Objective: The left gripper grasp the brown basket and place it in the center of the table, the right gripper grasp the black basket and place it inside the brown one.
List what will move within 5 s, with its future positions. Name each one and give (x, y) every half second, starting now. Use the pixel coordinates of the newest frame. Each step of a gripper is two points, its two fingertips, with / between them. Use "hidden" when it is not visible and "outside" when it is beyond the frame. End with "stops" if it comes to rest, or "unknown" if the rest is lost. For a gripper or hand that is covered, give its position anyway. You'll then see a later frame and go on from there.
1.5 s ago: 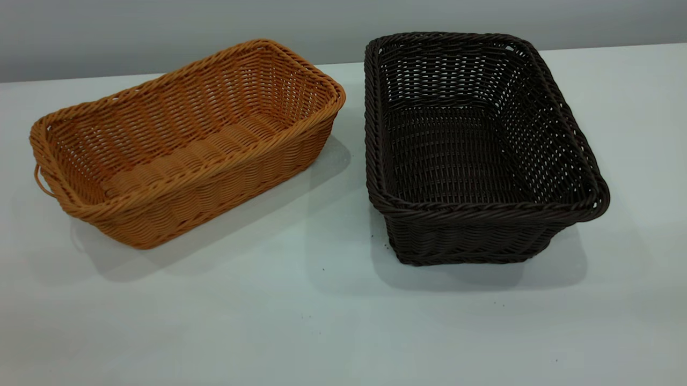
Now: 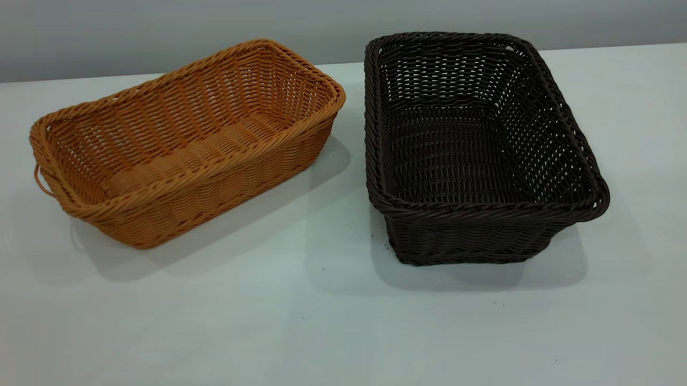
brown wicker basket: (191, 145) (191, 145) (191, 145) (191, 145) (191, 145) (191, 145) (191, 145) (187, 145) (175, 146) (169, 147) (174, 150)
black wicker basket: (477, 149) (477, 149) (477, 149) (477, 149) (477, 149) (477, 148) (476, 146) (463, 147) (460, 132) (476, 94) (485, 58)
robot's left gripper: outside outside outside outside outside outside outside outside (88, 24)/(125, 55) (137, 91)/(167, 119) (180, 110)/(204, 134)
robot's right gripper: outside outside outside (458, 92)/(472, 149) (420, 128)/(435, 177) (462, 137)/(472, 182) (470, 155)/(474, 195) (468, 170)/(469, 181) (448, 174)/(449, 185) (532, 97)/(534, 108) (541, 76)/(546, 87)

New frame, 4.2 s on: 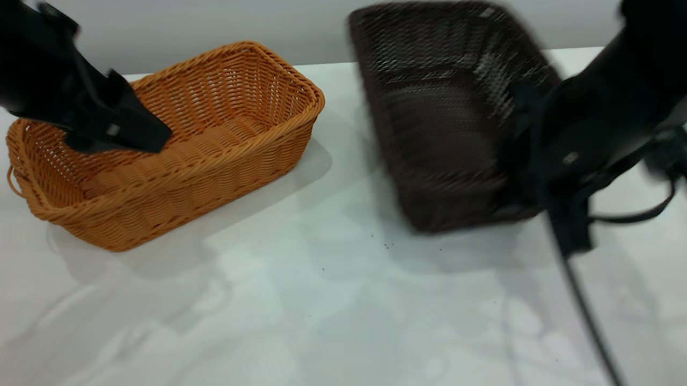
brown wicker basket: (169, 147) (169, 147) (181, 153) (197, 162) (251, 176) (335, 196) (350, 204) (358, 216) stops
black wicker basket: (471, 116) (481, 75) (489, 46) (496, 20) (496, 6) (490, 2) (487, 2) (485, 2) (476, 2) (434, 6) (375, 14)
robot's left gripper: (117, 77)/(150, 105) (159, 101)/(185, 128) (188, 121)/(210, 143) (204, 155)/(209, 160) (275, 209)/(277, 217) (343, 243)/(344, 253) (357, 254)/(359, 264) (356, 275)/(358, 292) (360, 201)/(377, 260) outside/(439, 69) outside
robot's right gripper: (487, 141)/(489, 152) (542, 78)/(546, 89) (552, 74)/(557, 85) outside/(599, 3) outside outside outside outside outside outside outside

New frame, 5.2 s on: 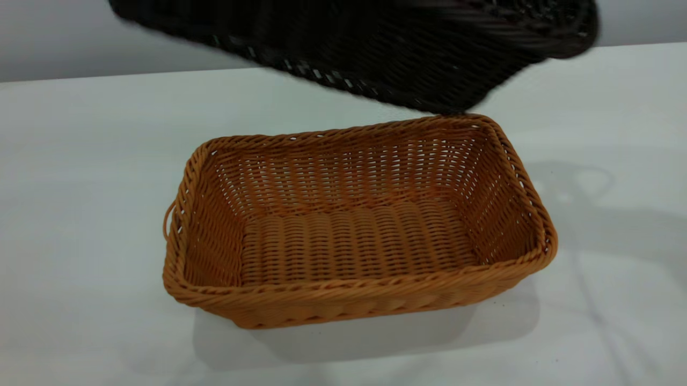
brown wicker basket: (360, 221) (360, 221) (360, 221) (360, 221) (360, 221) (360, 221) (361, 223) (384, 222) stops
black wicker basket: (356, 16) (349, 73) (306, 127) (336, 149) (347, 177) (350, 180) (353, 195) (377, 190) (380, 190) stops
robot's right gripper: outside (512, 12)/(522, 20) (462, 64)/(473, 70) (474, 77)/(484, 81) (474, 101)/(485, 104) (474, 100)/(484, 104) (460, 100)/(494, 111) (470, 76)/(518, 86) (497, 51)/(547, 55) (517, 10)/(563, 13) outside

